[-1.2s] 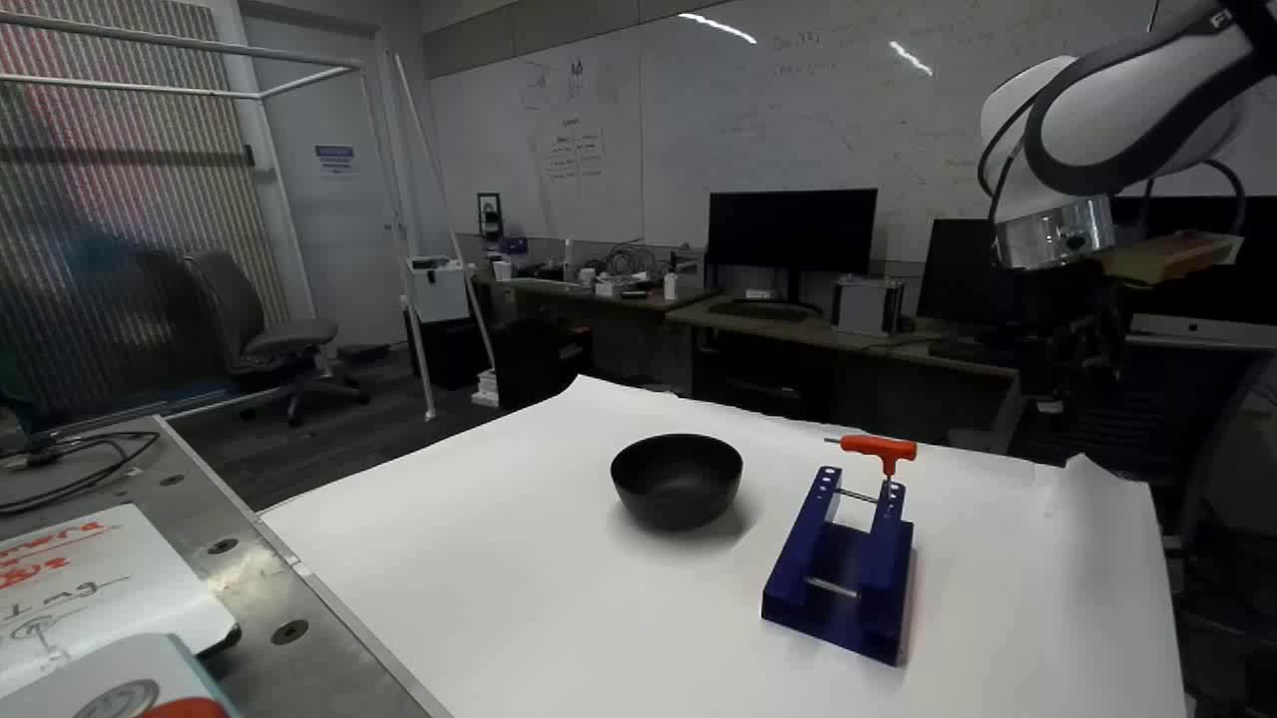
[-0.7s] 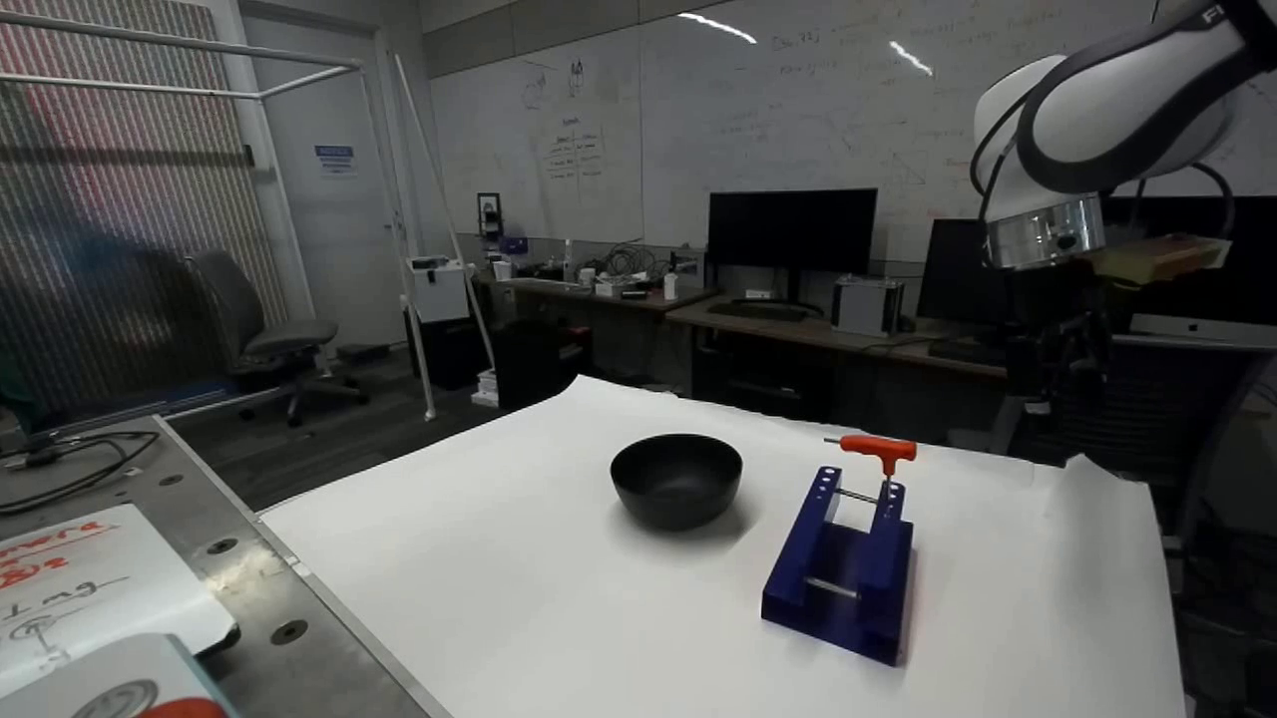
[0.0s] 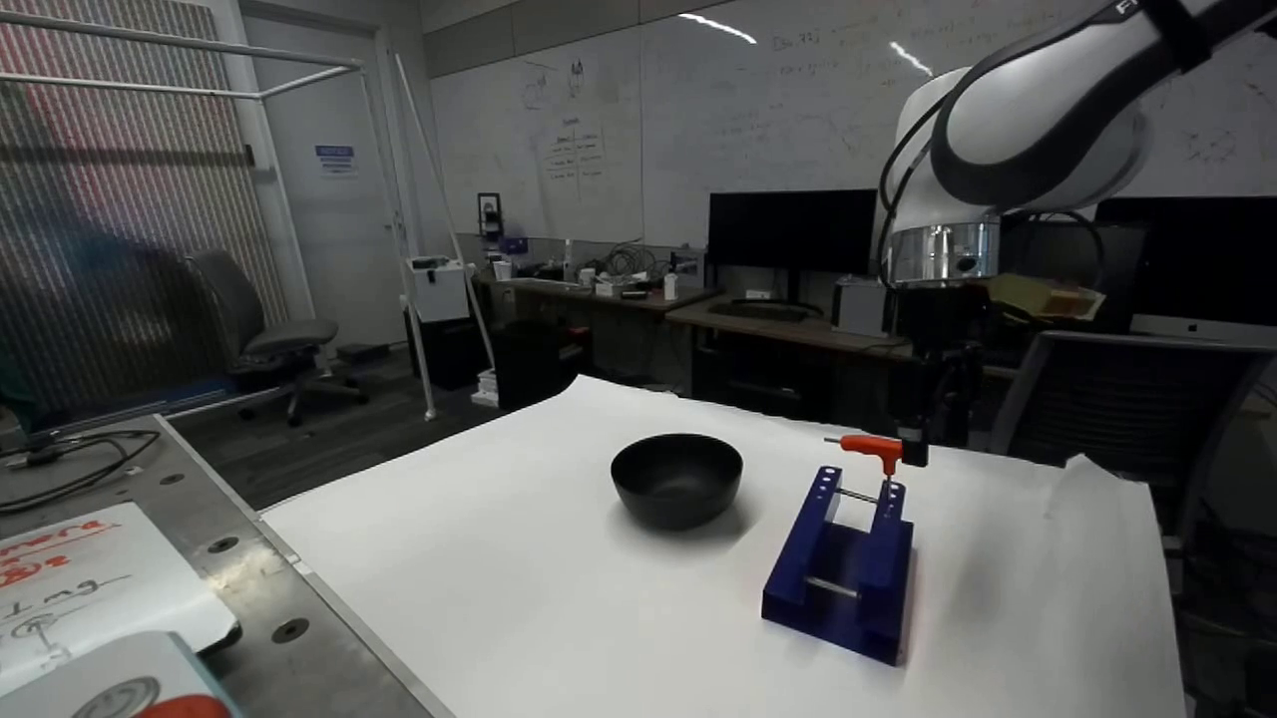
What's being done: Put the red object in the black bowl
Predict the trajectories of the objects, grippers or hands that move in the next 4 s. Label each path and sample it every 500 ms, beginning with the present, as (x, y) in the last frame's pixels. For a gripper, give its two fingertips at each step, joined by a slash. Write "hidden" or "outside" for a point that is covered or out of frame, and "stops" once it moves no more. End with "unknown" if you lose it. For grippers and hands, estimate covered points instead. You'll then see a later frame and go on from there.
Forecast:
red T-handle hex key: (878, 471) (878, 471) (877, 445) (874, 404) (840, 360) (767, 391) (701, 427) (695, 447) (700, 449)
gripper: (954, 450)/(917, 469) (900, 477)/(880, 497) (886, 471)/(881, 479) (879, 400)/(872, 407) (857, 346)/(846, 346) (760, 394)/(748, 389) (703, 428)/(691, 421) (715, 451)/(683, 434) (744, 422)/(689, 401)

